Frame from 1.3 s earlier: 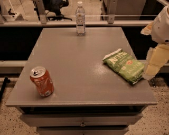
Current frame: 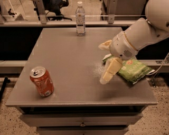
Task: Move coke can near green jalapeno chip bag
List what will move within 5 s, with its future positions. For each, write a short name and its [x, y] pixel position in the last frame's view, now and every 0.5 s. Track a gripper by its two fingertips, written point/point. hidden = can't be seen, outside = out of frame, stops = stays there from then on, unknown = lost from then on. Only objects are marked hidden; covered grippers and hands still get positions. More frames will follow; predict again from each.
red coke can: [42, 81] [42, 81] [42, 81] [42, 81] [42, 81] [42, 81] [42, 81] [42, 81] [43, 79] [56, 67] [69, 54]
robot gripper with yellow fingers: [103, 82]/[99, 47] [102, 82]/[99, 47] [94, 85]/[92, 49] [73, 87]/[72, 50] [58, 90]/[58, 53] [49, 94]/[49, 57] [43, 96]/[43, 61] [38, 94]/[39, 67] [36, 89]/[40, 69] [50, 75]/[55, 57] [63, 61]/[67, 44]

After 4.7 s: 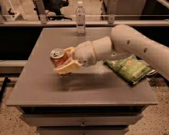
red coke can: [61, 63] [72, 50] [81, 45] [89, 42] [100, 37] [104, 40] [107, 42] [110, 44] stops
robot gripper with yellow fingers: [55, 70]/[59, 53] [67, 57]/[71, 40] [76, 51]/[81, 35] [85, 47]/[89, 32] [96, 42]/[100, 28] [99, 44]/[104, 31] [102, 46]/[107, 34] [105, 48]/[110, 36] [106, 50]/[111, 37] [111, 57]/[113, 34] [114, 55]/[116, 31]

